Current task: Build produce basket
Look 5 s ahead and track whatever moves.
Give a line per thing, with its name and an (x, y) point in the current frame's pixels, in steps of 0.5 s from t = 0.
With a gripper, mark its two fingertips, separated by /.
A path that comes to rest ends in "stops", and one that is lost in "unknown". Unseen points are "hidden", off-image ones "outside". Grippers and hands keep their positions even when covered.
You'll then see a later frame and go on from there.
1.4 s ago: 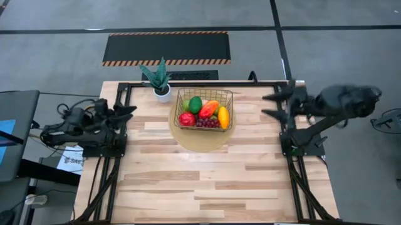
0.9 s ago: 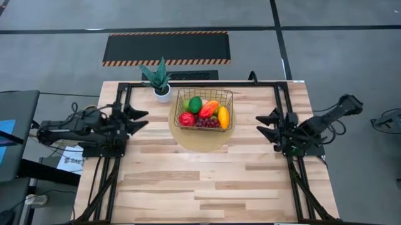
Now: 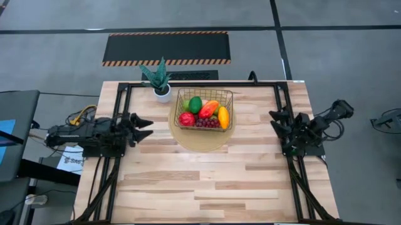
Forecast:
robot's right gripper: (270, 122)/(269, 112) (256, 134)/(256, 124) (252, 134)/(253, 125) stops

